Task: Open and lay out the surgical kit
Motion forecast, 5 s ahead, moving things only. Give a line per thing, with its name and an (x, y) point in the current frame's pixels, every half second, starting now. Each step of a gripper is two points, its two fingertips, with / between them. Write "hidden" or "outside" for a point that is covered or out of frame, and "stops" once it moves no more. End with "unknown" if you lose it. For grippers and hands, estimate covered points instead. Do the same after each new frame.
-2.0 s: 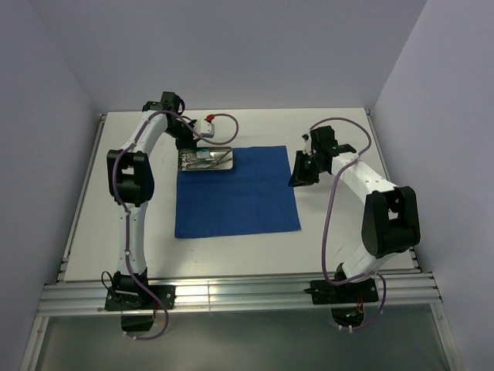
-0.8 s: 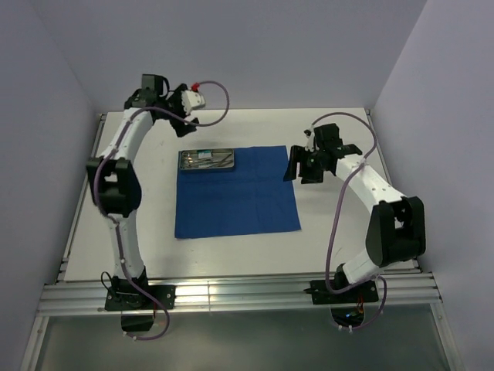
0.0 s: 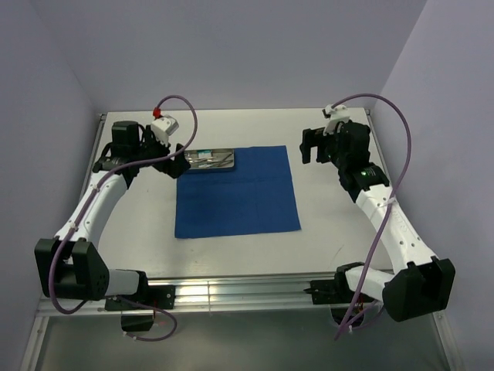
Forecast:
steel ring-handled forceps: (198, 160) (198, 160) (198, 160) (198, 160) (198, 160) (198, 160) (198, 160) (198, 157) (198, 147) (196, 149) (190, 194)
left gripper: (175, 179)/(190, 166) (176, 156)/(189, 150) (179, 150)/(190, 148) (184, 156)/(194, 154) (187, 163)/(196, 161) (190, 164)/(197, 163) (193, 163)/(196, 162) (193, 159)/(196, 158) (193, 150)/(196, 149) (194, 153)/(197, 152) (189, 197)/(193, 197)
right gripper: (303, 163)/(319, 162) (290, 164)/(301, 169) (282, 165)/(293, 173) (280, 166)/(291, 174) (279, 168)/(291, 175) stops

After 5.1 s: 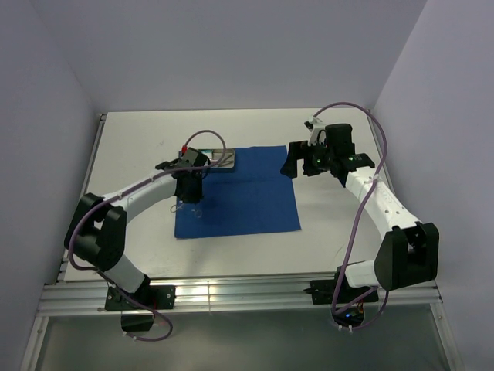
steel ring-handled forceps: (189, 200) (196, 196) (223, 174) (235, 185) (239, 187) (241, 185) (242, 184) (244, 190) (245, 198) (245, 200) (244, 202)
left gripper: (188, 203)/(192, 203) (196, 199)/(199, 199) (223, 173)/(223, 171) (237, 183)/(238, 181) (242, 184)/(243, 182) (244, 183)/(245, 180) (244, 182)/(245, 179) (239, 187)/(240, 180) (235, 194)/(235, 184) (244, 195)/(241, 186) (246, 200)/(245, 192)
right gripper: (280, 172)/(293, 179) (278, 171)/(292, 179) (267, 165)/(285, 177) (253, 152)/(254, 169) (246, 153)/(243, 165) (243, 156)/(242, 160) (242, 157)/(242, 159) (243, 162)/(244, 165) (244, 168)/(246, 171) (242, 171)/(244, 174) (242, 172)/(243, 175)

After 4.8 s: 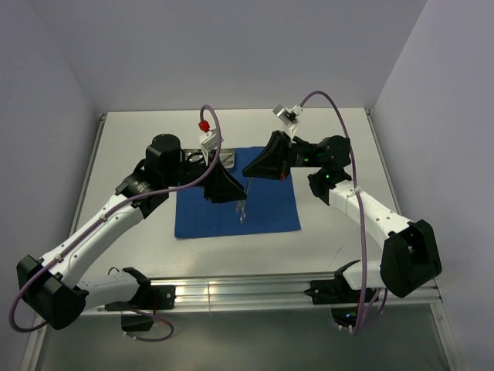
steel ring-handled forceps: (244, 202) (244, 202) (244, 201) (229, 198) (205, 203) (198, 206) (192, 208) stops
left gripper: (246, 199)/(244, 189) (247, 202)/(246, 196) (247, 202)/(248, 199) (231, 200)/(233, 197) (204, 204)/(208, 204) (196, 207)/(199, 207) (190, 210)/(193, 210) (190, 211)/(193, 211) (189, 211)/(194, 211) (187, 210)/(194, 210) (184, 205)/(194, 205)
right gripper: (242, 172)/(243, 175) (242, 172)/(243, 175) (242, 172)/(242, 175) (262, 148)/(256, 157) (273, 150)/(262, 160) stops

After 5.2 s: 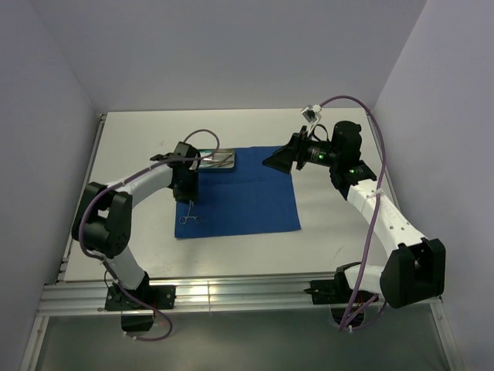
left gripper: (183, 202)/(194, 202) (190, 158)/(202, 153) (187, 156)/(197, 154) (185, 157)/(195, 155) (187, 161)/(197, 159) (188, 164)/(198, 162) (189, 164)/(198, 162) (190, 164)/(198, 161) stops

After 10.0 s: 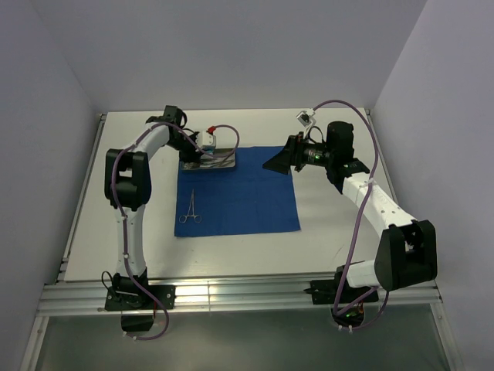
steel surgical scissors: (202, 161) (202, 161) (202, 159) (202, 150) (205, 145) (215, 167) (214, 203) stops
left gripper: (193, 164)/(199, 162) (196, 165)/(199, 163) (196, 162)/(199, 160) (197, 155)/(200, 153) (200, 151)/(203, 149) (211, 176)/(214, 175) (213, 206)/(216, 206) stops
right gripper: (273, 156)/(262, 165) (273, 156)/(262, 165) (273, 156)/(262, 165) (273, 156)/(262, 165) (274, 156)/(263, 165) (282, 153)/(271, 160) stops

